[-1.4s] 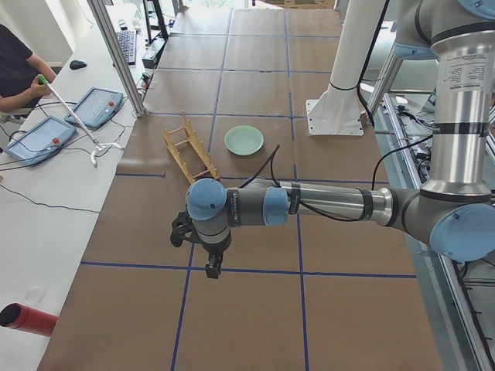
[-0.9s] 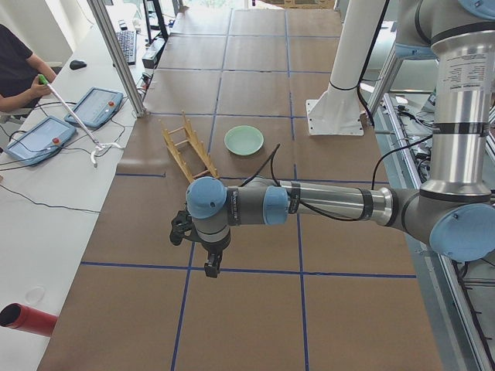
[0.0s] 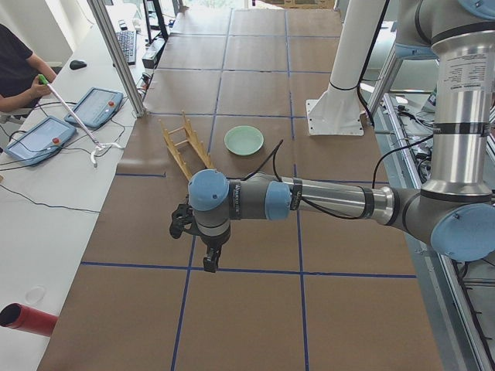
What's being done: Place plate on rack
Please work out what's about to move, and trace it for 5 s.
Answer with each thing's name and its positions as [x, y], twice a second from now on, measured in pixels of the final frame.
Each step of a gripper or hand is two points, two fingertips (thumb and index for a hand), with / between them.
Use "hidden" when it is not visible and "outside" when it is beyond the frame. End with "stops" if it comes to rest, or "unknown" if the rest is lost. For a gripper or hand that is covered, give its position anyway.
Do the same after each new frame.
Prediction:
pale green plate: [244, 140] [244, 140] [244, 140] [244, 140] [244, 140] [244, 140] [244, 140] [244, 140] [244, 140] [244, 140] [228, 122]
human hand on the left: [44, 80]/[50, 89] [44, 80]/[50, 89] [44, 80]/[50, 89] [44, 80]/[50, 89] [44, 80]/[50, 89] [44, 80]/[50, 89] [44, 80]/[50, 89] [44, 80]/[50, 89] [60, 71]/[67, 76] [76, 61]/[84, 63] [77, 60]/[85, 63]
robot's left gripper: [214, 266]/[222, 238] [209, 264]/[219, 236] [207, 248]/[215, 222] [211, 206]/[215, 183] [218, 157]/[217, 138] [236, 131]/[234, 117] [240, 128]/[238, 117] [244, 133]/[244, 124] [244, 132]/[244, 128] [244, 133]/[243, 129] [239, 127]/[239, 127]

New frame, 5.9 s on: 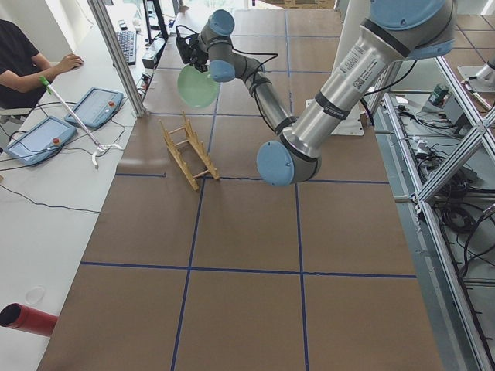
pale green plate: [198, 86] [172, 95] [166, 100] [165, 105] [170, 112] [172, 117] [173, 121] stops
robot's left gripper: [192, 66]/[192, 65] [170, 72]/[170, 71] [158, 80]/[158, 79] [165, 85]/[164, 84] [169, 92]/[168, 92] [172, 99]/[172, 98] [172, 102]/[172, 101] [172, 106]/[171, 99] [170, 118]/[167, 96] [175, 154]/[176, 132] [187, 226]/[196, 203]

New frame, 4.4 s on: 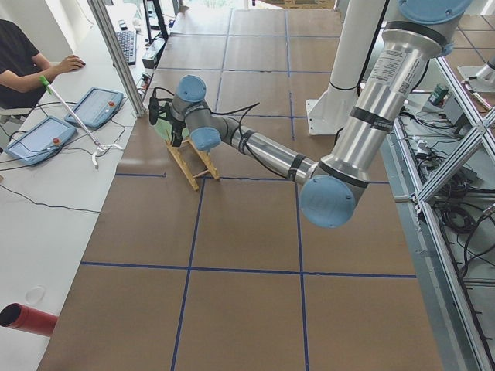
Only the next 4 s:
human hand on the left: [77, 60]/[86, 63] [77, 59]/[85, 62] [77, 59]/[86, 63] [78, 60]/[87, 64] [79, 60]/[87, 64] [77, 62]/[85, 65] [60, 70]/[69, 77] [43, 79]/[53, 89] [46, 77]/[54, 88]
robot's left gripper: [174, 145]/[174, 124] [185, 216]/[192, 193] [201, 277]/[211, 250] [225, 300]/[232, 268] [236, 301]/[238, 268] [224, 279]/[226, 248] [221, 269]/[223, 240] [226, 271]/[231, 242] [225, 270]/[231, 242]

